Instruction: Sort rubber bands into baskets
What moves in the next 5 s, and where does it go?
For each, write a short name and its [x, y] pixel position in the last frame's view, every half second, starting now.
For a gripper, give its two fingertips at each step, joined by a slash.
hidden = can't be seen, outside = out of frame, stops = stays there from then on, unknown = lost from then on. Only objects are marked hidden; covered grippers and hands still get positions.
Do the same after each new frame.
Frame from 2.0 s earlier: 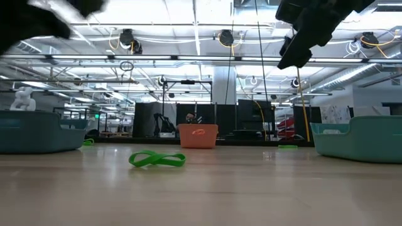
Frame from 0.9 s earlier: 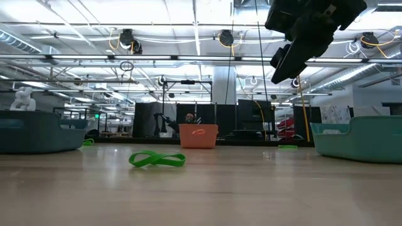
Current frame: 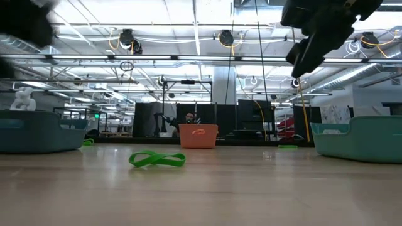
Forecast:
green rubber band: [87, 142] [87, 142] [87, 142] [87, 142] [87, 142] [87, 142] [87, 142] [87, 142] [87, 143] [86, 145] [124, 121]
robot's left gripper: outside [235, 40]/[235, 40] [329, 82]/[329, 82] [358, 115]/[359, 114] [339, 125]/[352, 118] [260, 101]/[267, 99] [150, 84]/[152, 87] [95, 122]/[99, 124] [83, 136]/[88, 138] [83, 143]/[85, 144] [120, 125]/[120, 125]
robot's right gripper: [301, 67]/[293, 77] [330, 66]/[322, 77] [335, 78]/[329, 83] [337, 76]/[331, 80] [336, 76]/[330, 80] [336, 76]/[330, 80] [331, 74]/[325, 78] [325, 80]/[317, 83] stops

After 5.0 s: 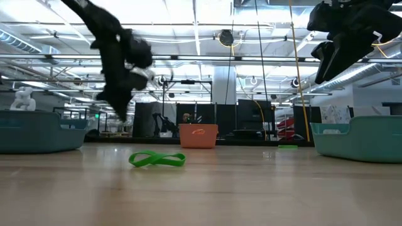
green rubber band: [124, 121] [207, 64] [334, 95] [342, 111] hidden hidden hidden hidden hidden hidden hidden
green rubber band: [157, 159] [157, 159] [157, 159] [157, 159] [157, 159] [157, 159] [157, 159] [156, 159] [187, 149] [251, 122] [328, 89]
robot's left gripper: [120, 125]/[120, 125] [207, 66]/[207, 66] [337, 85]/[337, 85] [354, 111]/[354, 111] [346, 119]/[355, 115] [306, 119]/[315, 115] [184, 105]/[182, 102] [156, 151]/[152, 155] [155, 166]/[152, 169] [247, 126]/[247, 126] [330, 88]/[330, 88]
robot's right gripper: [325, 80]/[318, 83] [325, 80]/[319, 84] [353, 87]/[346, 92] [370, 92]/[363, 96] [367, 92]/[360, 96] [366, 92]/[360, 96] [353, 87]/[348, 92] [349, 84]/[343, 90] [349, 84]/[343, 90] [350, 84]/[343, 90] [354, 86]/[347, 91]

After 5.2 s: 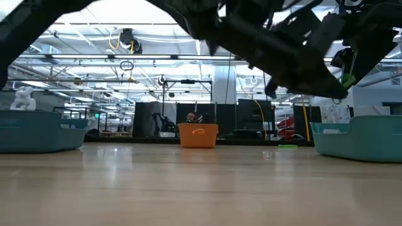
robot's left gripper: [341, 94]/[341, 94] [375, 110]/[375, 110] [362, 120]/[375, 116] [321, 112]/[333, 110] [256, 111]/[260, 114] [280, 99]/[288, 100] [283, 114]/[291, 113] [250, 118]/[255, 118] [229, 127]/[231, 128] [309, 83]/[312, 73] [360, 71]/[373, 50]
robot's right gripper: [353, 85]/[345, 90] [350, 83]/[342, 88] [354, 85]/[346, 90] [354, 85]/[346, 90] [385, 78]/[372, 87] outside outside outside outside outside [358, 56]/[358, 56]

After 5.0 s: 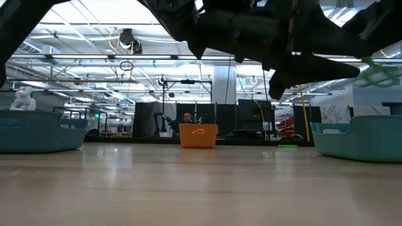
green rubber band: [379, 73] [369, 81] [360, 86] [349, 91] [337, 98] [328, 105] [342, 118] [337, 118] [323, 129] [319, 132] [319, 132]
robot's left gripper: [361, 69]/[374, 47] [353, 76]/[368, 59] [347, 77]/[360, 64] [346, 80]/[347, 80] [335, 82]/[336, 82] [338, 90]/[338, 90] [344, 112]/[348, 110] [333, 111]/[349, 104] [290, 106]/[301, 105] [212, 90]/[216, 94] [212, 87]/[218, 89]
robot's right gripper: [360, 55]/[360, 55] [347, 62]/[347, 62] [343, 67]/[343, 67] [347, 68]/[345, 69] [367, 53]/[352, 61] [344, 39]/[337, 45] [320, 47]/[324, 51] [306, 57]/[312, 59] [287, 101]/[294, 103] [285, 139]/[293, 139] [282, 148]/[289, 148]

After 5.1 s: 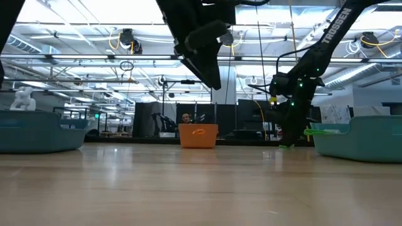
green rubber band: [286, 147] [286, 147] [286, 147] [286, 147] [285, 144] [279, 128] [263, 96] [263, 83] [267, 75] [268, 71] [269, 71]
robot's left gripper: [212, 86]/[219, 88] [213, 85]/[220, 88] [218, 86]/[225, 88] [219, 86]/[225, 87] [219, 86]/[226, 87] [194, 79]/[199, 86] [228, 56]/[234, 44] [241, 67]/[247, 60] [264, 60]/[270, 51] [271, 57]/[276, 49] [273, 54]/[273, 54]
robot's right gripper: [285, 149]/[288, 149] [275, 125]/[275, 125] [286, 139]/[289, 139] [282, 143]/[292, 143] [285, 151]/[286, 151] [277, 117]/[277, 117] [268, 83]/[268, 83] [279, 53]/[279, 53] [278, 47]/[278, 47] [279, 47]/[279, 47] [276, 40]/[273, 46]

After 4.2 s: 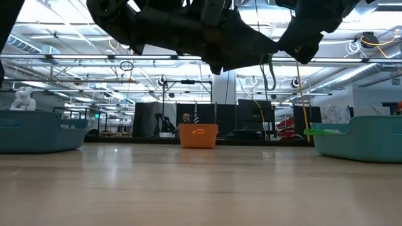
green rubber band: [268, 72] [268, 71] [269, 71] [276, 74] [312, 90] [348, 105] hidden hidden hidden hidden hidden
robot's left gripper: [271, 58]/[277, 48] [272, 56]/[274, 52] [274, 52]/[274, 52] [298, 68]/[298, 68] [367, 90]/[367, 90] [367, 94]/[373, 91] [358, 105]/[372, 102] [330, 105]/[342, 103] [298, 134]/[308, 137] [307, 149]/[312, 150] [313, 146]/[313, 146]
robot's right gripper: [279, 48]/[279, 48] [277, 46]/[277, 46] [290, 42]/[283, 53] [312, 39]/[307, 50] [314, 21]/[310, 34] [314, 20]/[309, 33] [313, 20]/[309, 34] [313, 18]/[309, 33] [309, 12]/[304, 26] stops

